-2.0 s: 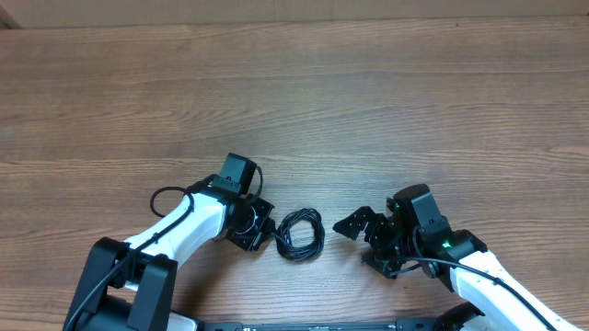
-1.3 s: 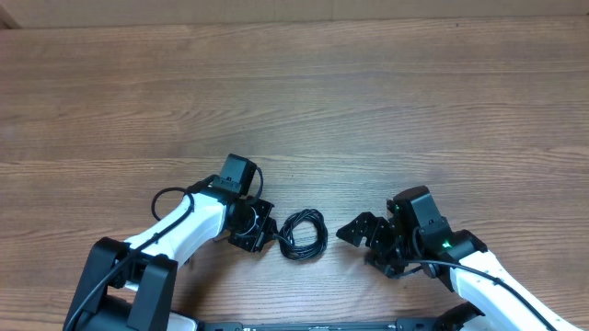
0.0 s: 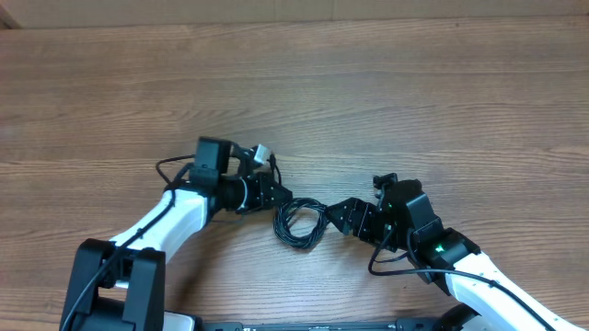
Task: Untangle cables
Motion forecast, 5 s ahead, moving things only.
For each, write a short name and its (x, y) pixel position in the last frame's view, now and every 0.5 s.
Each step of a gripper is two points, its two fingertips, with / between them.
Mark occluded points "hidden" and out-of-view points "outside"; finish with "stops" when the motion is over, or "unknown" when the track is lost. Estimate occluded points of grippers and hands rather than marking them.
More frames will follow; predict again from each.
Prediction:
black cable bundle: (297, 219) (299, 218) (302, 218) (311, 206) (316, 199) (322, 199) (326, 196) (327, 187) (327, 188) (322, 191) (315, 193)
robot's left gripper: (290, 196)/(290, 196) (300, 193)/(300, 193) (300, 187)/(300, 187) (300, 186)/(300, 186) (307, 187)/(307, 187) (297, 195)/(301, 192) (290, 209)/(316, 193) (297, 224)/(317, 190) (320, 212)/(322, 209) (293, 191)/(293, 191) (299, 195)/(300, 195)
robot's right gripper: (327, 213)/(350, 222) (317, 210)/(333, 206) (318, 213)/(319, 213) (324, 194)/(324, 194) (322, 187)/(323, 187) (335, 185)/(335, 186) (349, 184)/(349, 184) (345, 175)/(345, 175) (342, 179)/(342, 179) (341, 193)/(349, 203) (340, 191)/(355, 201)

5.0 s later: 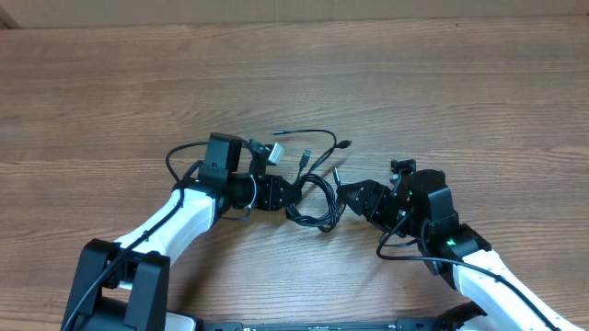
black cable bundle: (315, 193) (320, 194) (316, 188) (314, 189) (312, 195) (307, 188) (310, 199) (304, 197) (306, 192) (306, 192) (304, 188)
robot's left gripper: (298, 194)/(299, 194) (309, 190)/(309, 190) (303, 181)/(304, 181) (297, 194)/(297, 194) (295, 204)/(295, 204) (296, 172)/(296, 172) (298, 187)/(298, 187) (293, 184)/(294, 184) (295, 178)/(295, 178) (298, 178)/(298, 178) (299, 158)/(299, 158)
robot's right gripper: (340, 191)/(354, 202) (348, 200)/(362, 210) (340, 207)/(352, 217) (342, 196)/(364, 215) (343, 187)/(360, 201) (341, 203)/(360, 214) (341, 215)/(354, 212) (337, 209)/(349, 197) (337, 208)/(341, 206) (328, 199)/(330, 200) (306, 225)/(309, 227)

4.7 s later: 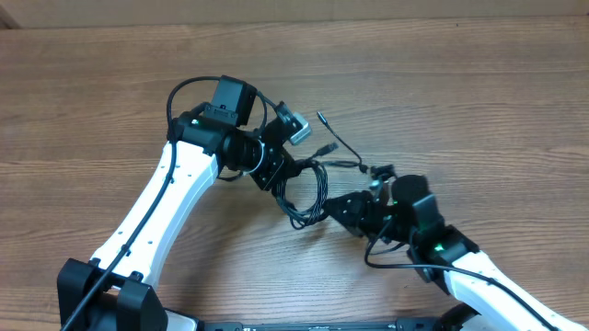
black cable bundle: (306, 188) (303, 188) (299, 188) (309, 189) (321, 180) (332, 162) (336, 158) (337, 155) (316, 157) (295, 160) (289, 173)
robot's left gripper: (298, 170)/(298, 171) (299, 158)/(299, 158) (288, 173)/(288, 173) (303, 171)/(303, 171) (305, 153)/(324, 169) (284, 159)/(310, 156) (304, 162)/(318, 158) (309, 164)/(324, 155) (315, 155)/(317, 154) (273, 153)/(275, 154) (270, 166)/(271, 167)
robot's right gripper: (322, 207)/(324, 210) (306, 224)/(311, 227) (324, 213)/(344, 222) (319, 192)/(331, 196) (329, 188)/(329, 188) (339, 166)/(339, 166) (339, 161)/(339, 161) (341, 158)/(341, 158) (339, 161)/(340, 164) (322, 207)/(339, 213) (354, 180)/(390, 177)

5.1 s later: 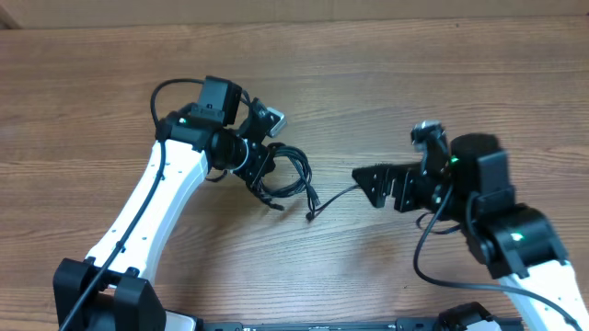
black cable bundle: (288, 175) (294, 157) (299, 147) (303, 151) (309, 153) (315, 153) (318, 155) (314, 161) (316, 164) stops
robot's left gripper: (270, 165)/(272, 166) (279, 139)/(280, 140) (286, 133)/(287, 134) (287, 133)/(288, 134) (294, 134)/(295, 135) (307, 139)/(309, 140) (328, 153)/(329, 155) (314, 159)/(315, 160) (313, 161)/(313, 162) (313, 165)/(313, 166) (312, 166)/(312, 168)
robot's right gripper: (356, 172)/(394, 167) (310, 189)/(333, 178) (310, 183)/(311, 183) (309, 196)/(309, 196) (294, 182)/(294, 182) (321, 146)/(321, 146) (322, 132)/(326, 134) (337, 156)/(370, 173) (349, 151)/(369, 178) (338, 141)/(344, 165) (333, 151)/(334, 152)

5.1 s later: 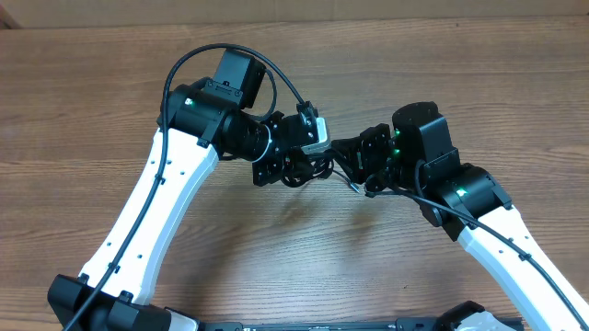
black cable bundle: (312, 165) (312, 163) (312, 162) (322, 155) (324, 158) (325, 158) (330, 157) (320, 147) (339, 139) (325, 144) (321, 145)
robot's left gripper: (312, 166)/(312, 168) (313, 165)/(313, 167) (314, 163)/(314, 165) (310, 121)/(318, 135) (299, 125)/(317, 145) (313, 152)/(329, 165) (322, 163)/(323, 164) (279, 141)/(279, 141) (326, 120)/(326, 120) (326, 117)/(326, 117) (327, 114)/(328, 114)
robot's right gripper: (332, 148)/(333, 154) (329, 149)/(330, 151) (330, 149)/(330, 150) (340, 149)/(340, 149) (337, 153)/(337, 153) (337, 153)/(337, 153) (339, 154)/(339, 154) (348, 171)/(348, 171) (365, 178)/(365, 178) (343, 149)/(384, 168) (339, 119)/(384, 134)

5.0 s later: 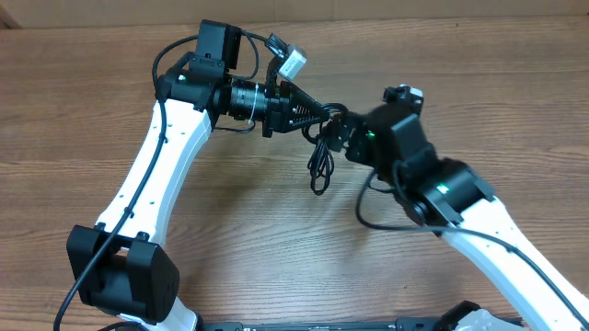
black cable bundle: (323, 145) (296, 143) (291, 151) (291, 158) (292, 158) (287, 173) (308, 136) (324, 122) (324, 124) (319, 126) (313, 130)
robot's left gripper: (327, 114)/(327, 114) (305, 106)/(305, 106) (297, 105)/(297, 105) (287, 110)/(287, 110) (292, 111)/(292, 111) (277, 126)/(302, 100) (236, 147)/(265, 117) (241, 170)/(262, 125) (298, 159)/(307, 109) (307, 145)/(310, 118) (311, 133)/(311, 132)
robot's right gripper: (338, 119)/(383, 134) (415, 128)/(456, 160) (364, 139)/(403, 165) (301, 171)/(344, 163) (295, 174)/(310, 168) (288, 184)/(288, 184) (311, 138)/(311, 138) (325, 117)/(325, 117) (324, 119)/(324, 119) stops

